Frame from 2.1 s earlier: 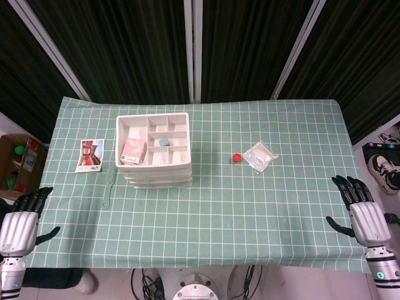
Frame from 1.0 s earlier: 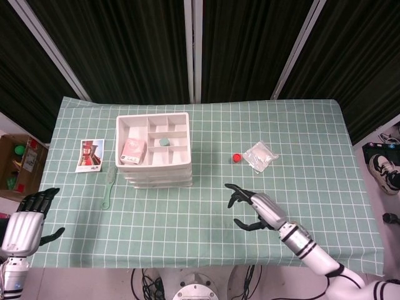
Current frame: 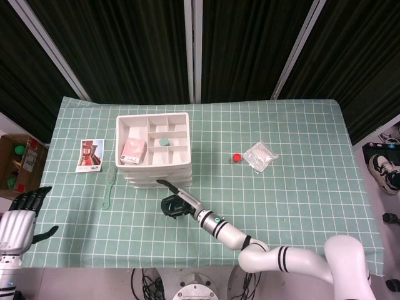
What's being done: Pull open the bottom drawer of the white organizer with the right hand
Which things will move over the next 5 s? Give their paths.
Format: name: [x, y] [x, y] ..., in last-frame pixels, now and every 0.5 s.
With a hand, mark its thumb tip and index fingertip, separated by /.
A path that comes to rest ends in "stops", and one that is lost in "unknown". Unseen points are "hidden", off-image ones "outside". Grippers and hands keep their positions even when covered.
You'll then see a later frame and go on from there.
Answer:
white organizer: [154, 149] [153, 149] [151, 149] [153, 157] stops
clear plastic drawer: [160, 167] [159, 167] [157, 166] [159, 174] [159, 174] [159, 174] [159, 174] [159, 175] [160, 178] [163, 192] [166, 202]
small white die: hidden hidden hidden hidden hidden hidden hidden hidden hidden [147, 193] [150, 203]
right robot hand: [168, 213]/[157, 181] [161, 211]/[150, 181] [157, 209]/[147, 182] [166, 219]/[152, 192] [170, 231]/[155, 200] [181, 220]/[163, 194] [182, 211]/[166, 185] [180, 209]/[164, 186] [180, 208]/[165, 192] [188, 223]/[171, 208] [193, 229]/[175, 213]

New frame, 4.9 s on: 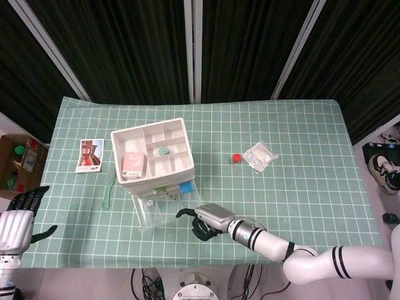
left robot hand: [56, 226]/[49, 186] [55, 225]/[47, 186] [53, 227]/[44, 188] [51, 229]/[42, 189] [51, 229]/[40, 189] [50, 229]/[39, 190] [50, 229]/[39, 189] [50, 227]/[39, 188] [54, 227]/[44, 187] [57, 227]/[48, 188] [57, 226]/[49, 186]
right robot hand: [193, 231]/[176, 217] [193, 223]/[169, 198] [161, 210]/[149, 199] [147, 208]/[141, 204] [144, 209]/[139, 206] [144, 208]/[140, 204] [146, 206]/[142, 203] [146, 206]/[141, 203] [199, 217]/[186, 210] [206, 231]/[194, 223] [209, 230]/[193, 217]

